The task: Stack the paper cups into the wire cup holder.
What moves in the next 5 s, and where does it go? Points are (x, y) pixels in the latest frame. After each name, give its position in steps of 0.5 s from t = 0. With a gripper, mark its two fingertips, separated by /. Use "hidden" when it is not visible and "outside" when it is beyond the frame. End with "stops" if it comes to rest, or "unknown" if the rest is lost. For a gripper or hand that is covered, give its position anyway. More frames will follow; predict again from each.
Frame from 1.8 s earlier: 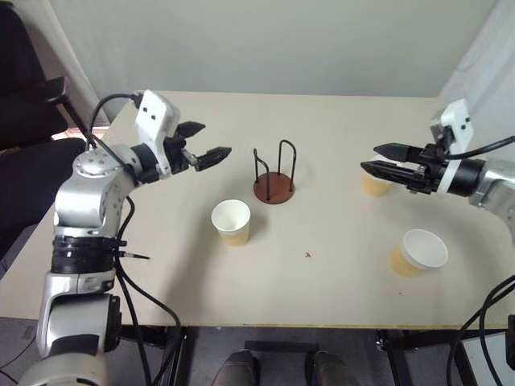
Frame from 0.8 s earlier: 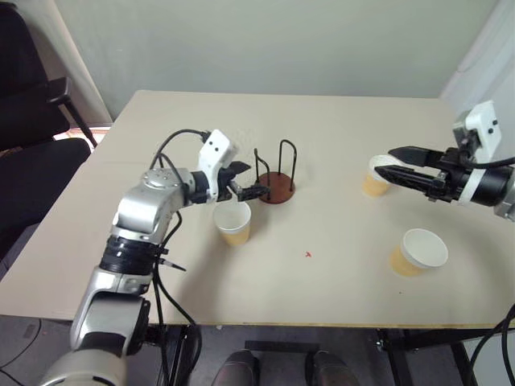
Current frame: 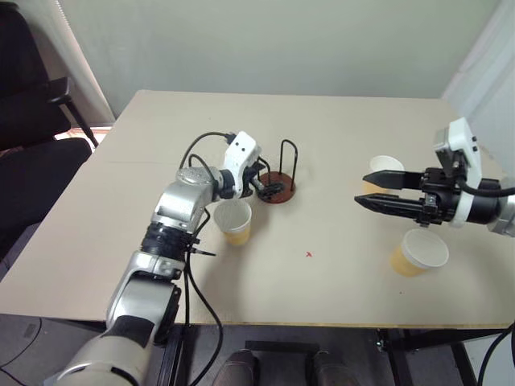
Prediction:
wire cup holder with wooden base: (274, 175) (275, 175) (290, 182) (313, 212) (329, 239) (328, 240) (328, 240) (328, 240) (328, 240) (326, 239) (323, 239)
yellow and white paper cup: (381, 176) (381, 176) (383, 177) (384, 177) (384, 177) (384, 177) (384, 177) (384, 176) (387, 162) (378, 162) (355, 190)
left gripper: (266, 165)/(285, 187) (280, 168)/(287, 176) (300, 176)/(302, 180) (316, 211)/(317, 219) (323, 236)/(327, 261) (319, 228)/(318, 262) (295, 199)/(297, 228) (292, 187)/(296, 217) (290, 189)/(292, 220) (289, 196)/(289, 228) (287, 196)/(287, 227)
right gripper: (362, 178)/(354, 198) (365, 178)/(356, 197) (380, 175)/(370, 195) (395, 175)/(385, 197) (398, 172)/(388, 196) (384, 153)/(370, 181) (381, 156)/(369, 187) (381, 172)/(374, 190) (388, 169)/(381, 180) (385, 171)/(377, 183) (365, 198)/(358, 213)

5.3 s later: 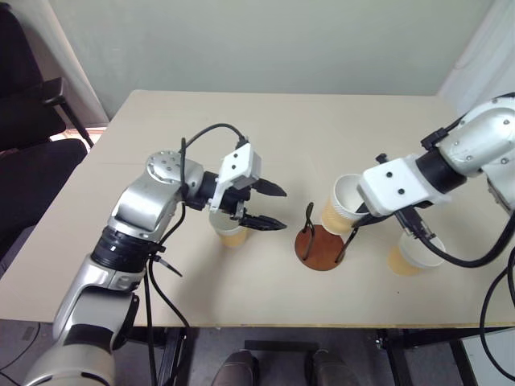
yellow and white paper cup: (347, 204) (324, 229) stops
yellow and white paper cup: (230, 224) (227, 224) (227, 224) (227, 224) (227, 224) (226, 223) (234, 220) (277, 204) (320, 189) (330, 203) (330, 223)
left gripper: (286, 195)/(286, 227) (271, 187)/(273, 218) (233, 206)/(229, 243) (227, 221)/(222, 256) (225, 217)/(220, 244) (224, 222)/(220, 238) (231, 224)/(228, 231) (273, 211)/(270, 218) (314, 197)/(312, 206) (335, 198)/(324, 214) (352, 192)/(327, 222)
right gripper: (356, 212)/(352, 226) (334, 197)/(350, 235) (347, 153)/(351, 191) (349, 146)/(353, 183) (352, 147)/(356, 183) (354, 150)/(359, 187) (359, 154)/(364, 192) (378, 163)/(383, 205) (396, 173)/(402, 218) (406, 180)/(403, 223) (411, 187)/(398, 223)

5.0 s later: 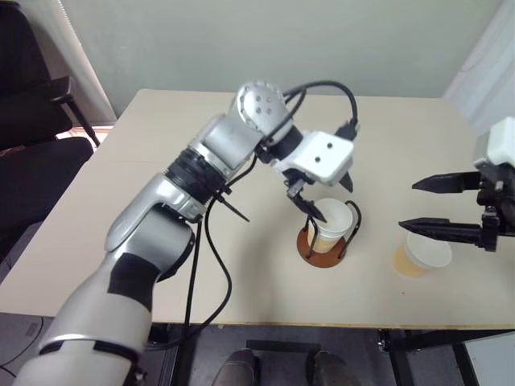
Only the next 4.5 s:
wire cup holder with wooden base: (327, 236) (327, 236) (327, 236) (326, 235) (322, 235) (322, 236) (318, 233) stops
yellow and white paper cup: (328, 228) (328, 228) (328, 228) (327, 228) (323, 228) (324, 229) (319, 227) (318, 228) stops
yellow and white paper cup: (330, 223) (330, 223) (330, 223) (329, 223) (324, 222) (325, 223) (320, 221) (320, 223) stops
yellow and white paper cup: (421, 253) (421, 253) (421, 253) (418, 231) (399, 155) (349, 190) (334, 198) (330, 201) (327, 205) (325, 211)
left gripper: (352, 192)/(327, 222) (328, 181)/(310, 214) (299, 180)/(286, 215) (286, 181)/(276, 215) (280, 181)/(271, 215) (270, 173)/(265, 206) stops
right gripper: (411, 187)/(398, 223) (414, 218)/(402, 244) (414, 246)/(406, 261) (416, 239)/(408, 248) (406, 164)/(395, 178) (356, 198)/(351, 210) (334, 211)/(335, 216) (332, 215)/(332, 221) (329, 218)/(329, 226) (328, 224)/(329, 232)

